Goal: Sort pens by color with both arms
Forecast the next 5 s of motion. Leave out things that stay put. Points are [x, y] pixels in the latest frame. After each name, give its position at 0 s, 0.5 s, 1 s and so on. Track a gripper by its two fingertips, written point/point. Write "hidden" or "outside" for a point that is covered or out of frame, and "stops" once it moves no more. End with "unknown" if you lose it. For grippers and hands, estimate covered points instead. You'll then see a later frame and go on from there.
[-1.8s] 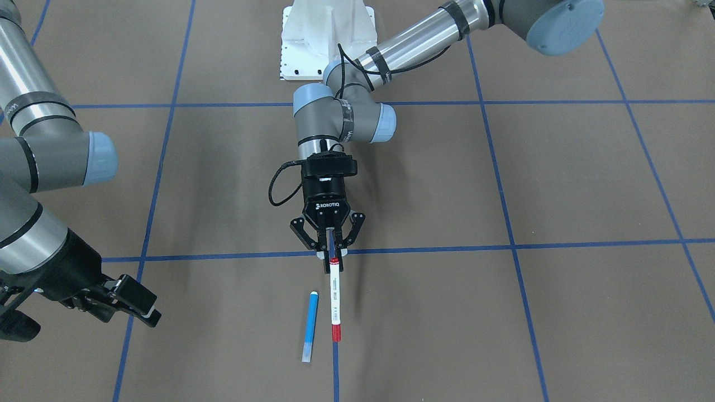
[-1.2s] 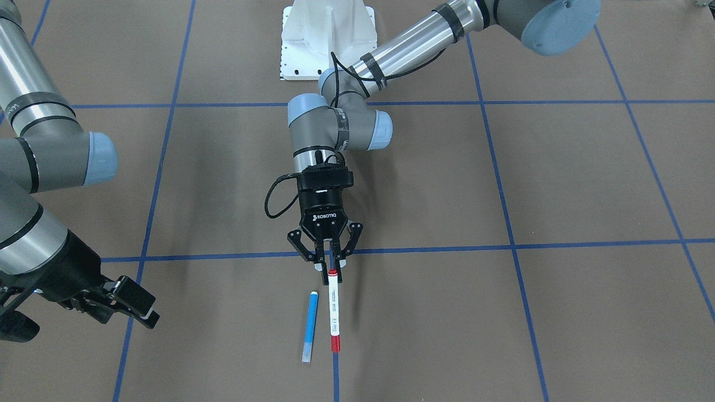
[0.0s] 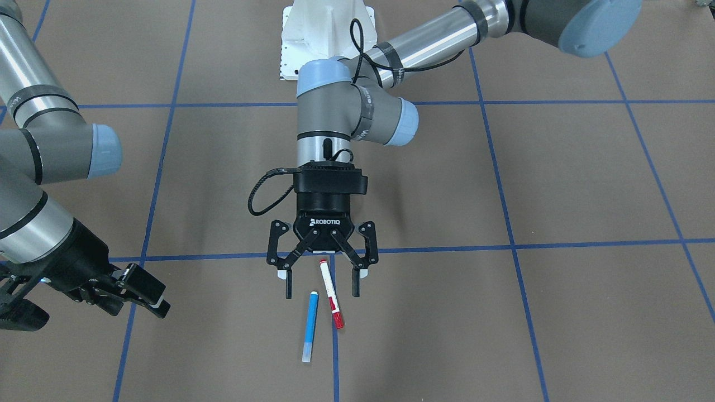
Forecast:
robot's left gripper: [357, 299]/[295, 299] [421, 327]/[360, 326] [500, 335]/[443, 331] [551, 323]/[497, 316] [561, 316]/[509, 309] stops
robot's right gripper: [168, 309]/[124, 309] [202, 255]/[157, 254] [245, 207]/[201, 203] [287, 175]/[243, 172] [340, 167]/[297, 163] [351, 170]/[310, 167] [344, 173]/[310, 173] [338, 174]/[309, 174] [336, 174]/[311, 175] [338, 175]/[315, 177] [338, 175]/[317, 177]

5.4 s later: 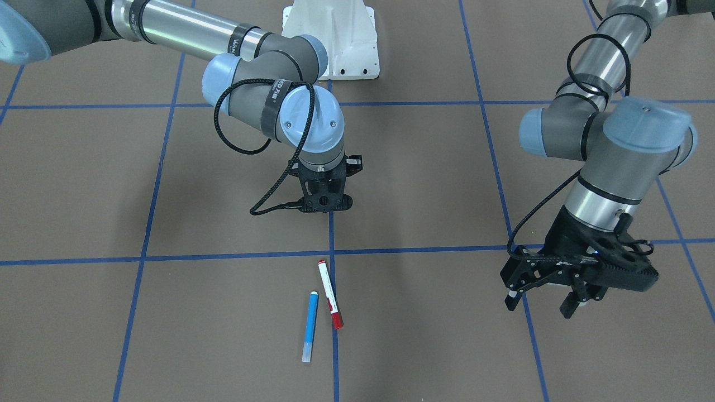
green highlighter pen: hidden hidden hidden hidden [325, 194] [330, 248] [335, 302] [341, 324] [346, 326] stops
robot's left gripper: [561, 315]/[509, 308] [560, 315]/[508, 307] [559, 313]/[507, 305] [557, 309]/[505, 301] [562, 307]/[510, 298] [572, 309]/[520, 301] [579, 311]/[526, 304] [583, 311]/[530, 304] [588, 308]/[537, 302] [591, 306]/[541, 301] [593, 304]/[543, 300]
robot's right gripper: [335, 175]/[321, 177] [333, 177]/[325, 178] [333, 166]/[325, 168] [327, 158]/[318, 160] [328, 181]/[317, 183] [339, 236]/[328, 238] [350, 291]/[340, 292] [340, 319]/[330, 320] [346, 317]/[337, 318] [363, 307]/[354, 308] [366, 304]/[352, 306]

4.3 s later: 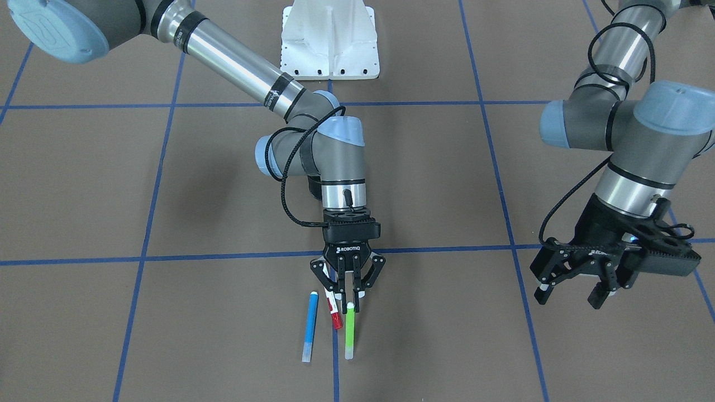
robot's left gripper: [591, 306]/[540, 301] [592, 305]/[542, 301] [594, 304]/[544, 299] [589, 303]/[540, 299] [572, 289]/[524, 284] [523, 251]/[477, 250] [467, 205]/[420, 208] [426, 177]/[381, 181] [382, 163]/[337, 167] [354, 145]/[313, 150] [343, 137]/[311, 141]
robot's right gripper: [357, 310]/[348, 311] [364, 305]/[354, 306] [377, 299]/[348, 304] [397, 291]/[349, 306] [353, 303]/[300, 322] [281, 303]/[226, 318] [226, 297]/[172, 305] [196, 299]/[144, 302] [196, 292]/[145, 294] [191, 289]/[141, 291] [190, 284]/[140, 286]

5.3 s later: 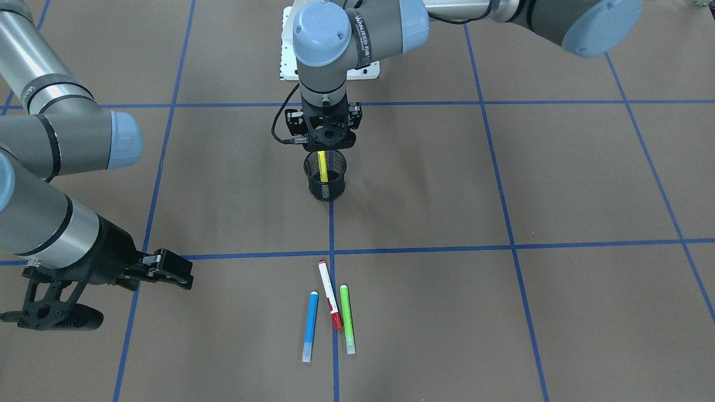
robot's left gripper: [340, 137]/[309, 139] [338, 138]/[308, 140] [336, 138]/[312, 139] [335, 138]/[311, 139] [331, 138]/[310, 139] [330, 139]/[312, 140] [330, 141]/[313, 142] [328, 141]/[312, 142] [328, 143]/[312, 143] [327, 145]/[315, 146] [322, 142]/[314, 143]

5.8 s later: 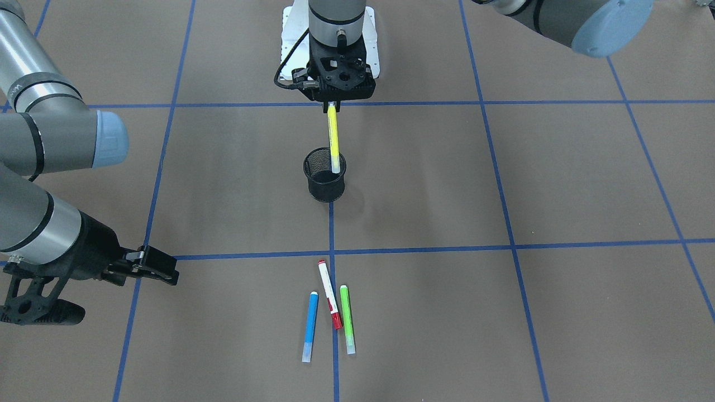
yellow highlighter pen: [333, 137] [344, 196] [354, 254] [365, 312] [369, 335] [369, 346] [362, 337] stops
robot's left gripper: [335, 110]/[326, 110] [354, 120]/[344, 121] [350, 201]/[340, 201] [365, 280]/[355, 281] [371, 315]/[362, 316] [366, 314]/[358, 315] [362, 307]/[353, 307] [367, 306]/[359, 307] [376, 306]/[350, 307] [416, 317]/[369, 317] [531, 321]/[480, 316]
robot's right gripper: [176, 279]/[127, 281] [167, 282]/[119, 283] [157, 285]/[108, 286] [153, 286]/[105, 287] [156, 285]/[108, 286] [157, 285]/[109, 285] [156, 284]/[108, 285] [156, 284]/[108, 285] [157, 284]/[109, 284] [156, 284]/[107, 286] [111, 287]/[59, 289]

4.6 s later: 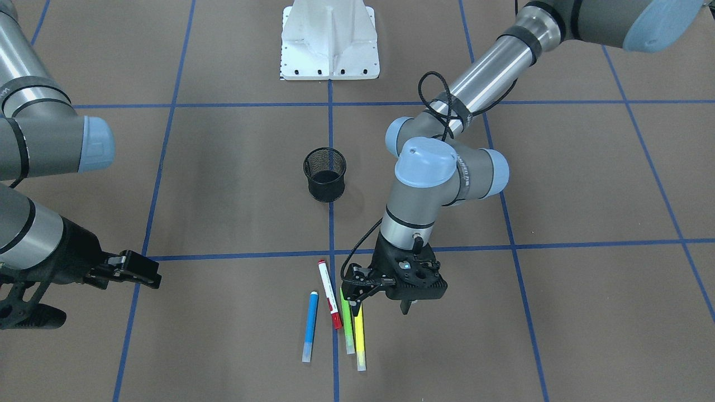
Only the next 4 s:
robot's left gripper: [429, 320]/[381, 320] [547, 316]/[496, 311] [638, 282]/[590, 277] [706, 224]/[659, 219] outside/[693, 190] outside/[702, 187] outside outside outside
robot's right gripper: [152, 285]/[103, 287] [103, 284]/[49, 286] [28, 241]/outside outside outside outside outside outside outside

